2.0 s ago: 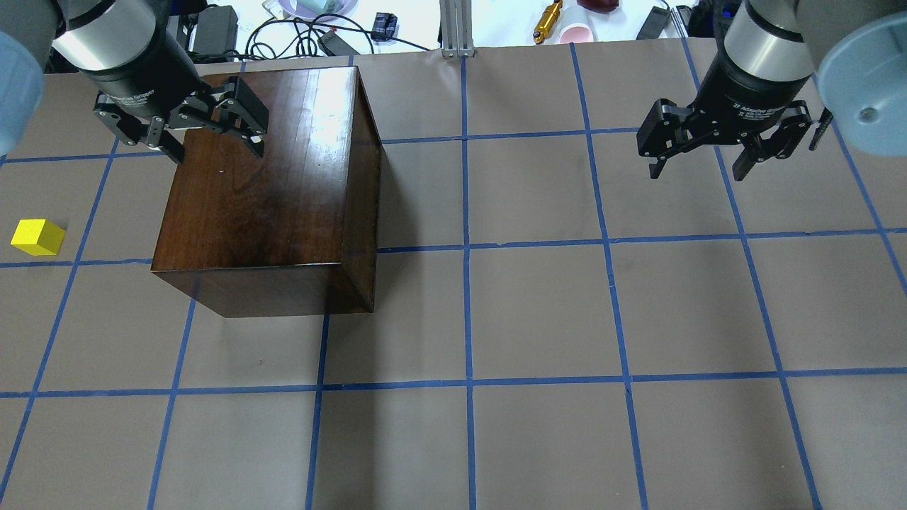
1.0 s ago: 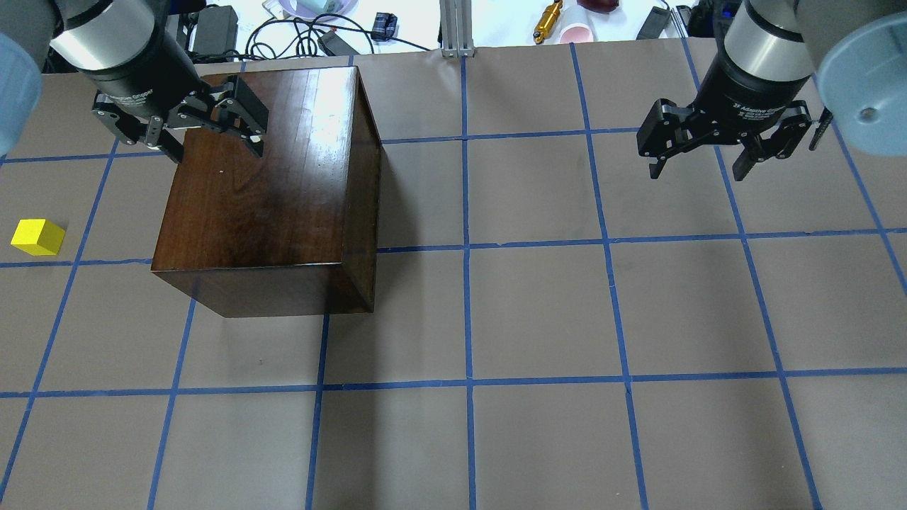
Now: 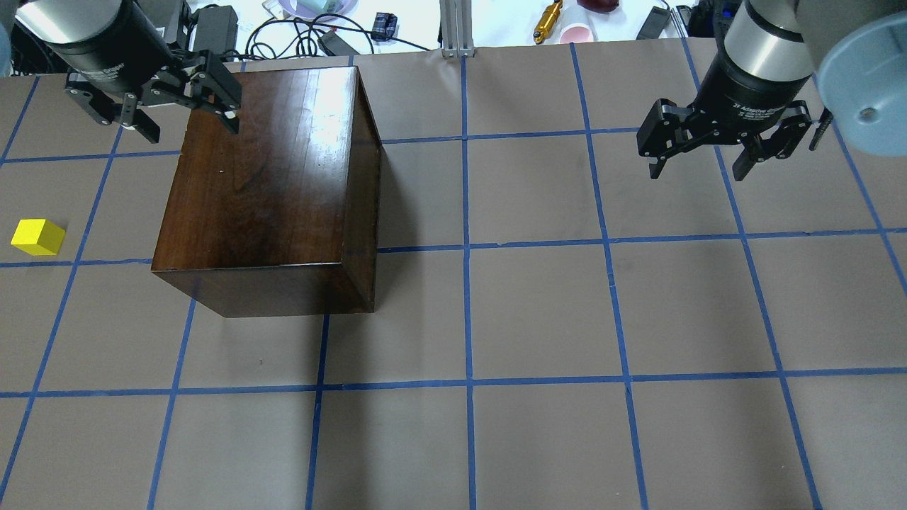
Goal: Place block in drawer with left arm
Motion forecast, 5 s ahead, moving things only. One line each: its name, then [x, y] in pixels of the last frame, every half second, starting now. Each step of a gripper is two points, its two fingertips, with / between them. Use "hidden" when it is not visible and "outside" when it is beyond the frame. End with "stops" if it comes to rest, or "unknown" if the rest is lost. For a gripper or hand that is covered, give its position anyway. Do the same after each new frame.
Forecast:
robot's left gripper: [159, 135]/[232, 128] [94, 134]/[159, 130] [49, 167]/[106, 161] [62, 183]/[112, 173] [92, 185]/[131, 171] [126, 190]/[159, 172] [147, 194]/[177, 174] [156, 197]/[185, 176] [162, 201]/[190, 180] [166, 205]/[194, 184] [166, 207]/[193, 187]

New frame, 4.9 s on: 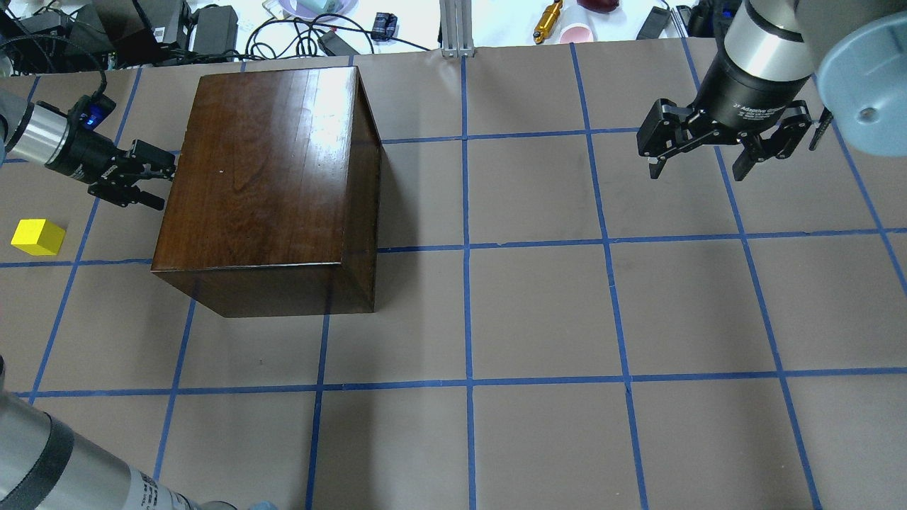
wooden drawer: hidden hidden [172, 185] [167, 187] [164, 189] [160, 190] [157, 191] stops
robot's left gripper: [166, 207]/[194, 187] [158, 208]/[187, 189] [149, 210]/[180, 193] [141, 209]/[173, 194] [133, 211]/[167, 197] [123, 212]/[159, 199] [114, 210]/[151, 198] [109, 209]/[147, 198] [104, 206]/[142, 195] stops

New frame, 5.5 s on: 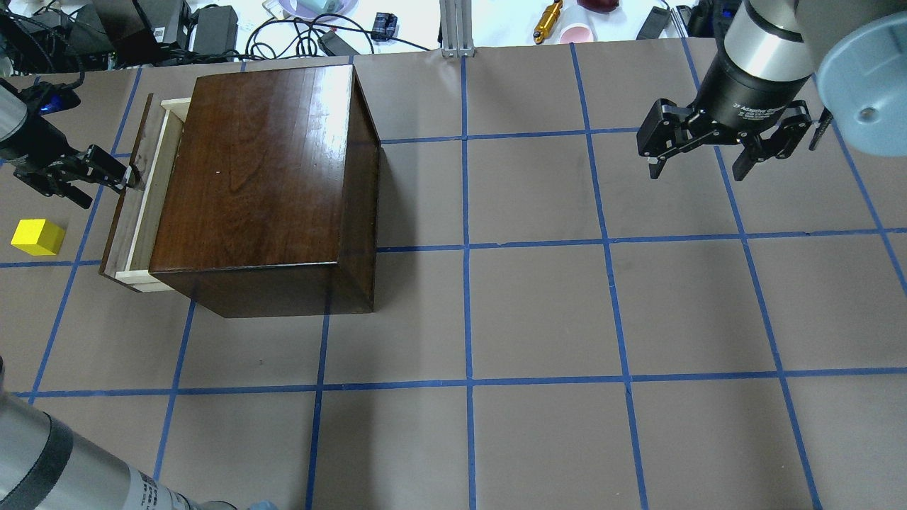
robot's left gripper: [92, 206]/[131, 198] [86, 204]/[126, 198] [82, 202]/[123, 196] [79, 200]/[120, 194] [75, 202]/[116, 197] [73, 203]/[114, 198] [69, 203]/[111, 199] [68, 202]/[110, 198] [65, 199]/[107, 195] [59, 196]/[104, 192] [31, 182]/[79, 179]

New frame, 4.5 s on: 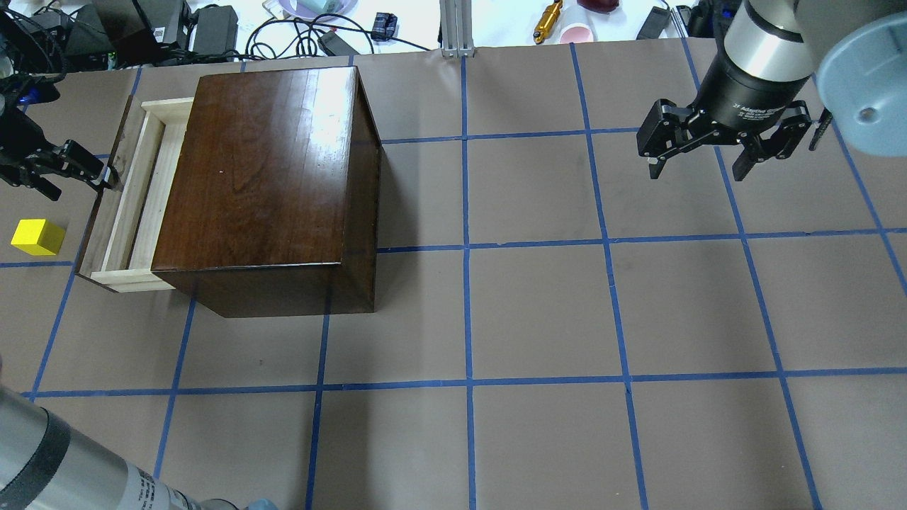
yellow block: [38, 237] [38, 237] [38, 237] [38, 237] [38, 237] [38, 237] [37, 236] [24, 230] [8, 210] [12, 189] [53, 170]
robot's left gripper: [60, 197]/[106, 193] [34, 183]/[82, 179] [6, 184]/[53, 182] outside/[38, 202] [5, 223]/[47, 225] [17, 233]/[57, 234] [26, 235]/[54, 237] [17, 228]/[41, 230] outside/[9, 208] outside/[17, 181] [43, 164]/[74, 164]

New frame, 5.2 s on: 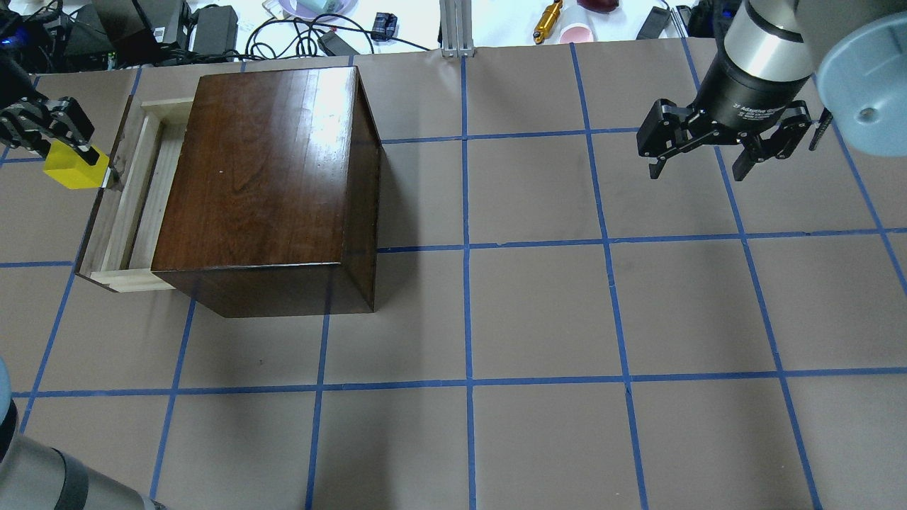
yellow block: [77, 164] [104, 171] [131, 179] [148, 183] stops
robot's left gripper: [66, 163]/[97, 161] [115, 168]/[146, 163] [137, 184]/[167, 178] [137, 185]/[168, 178] [115, 174]/[165, 164] [75, 156]/[132, 145] [38, 148]/[102, 136] [62, 150]/[130, 141] [149, 151]/[218, 145] [188, 154]/[258, 149] [188, 145]/[258, 141]

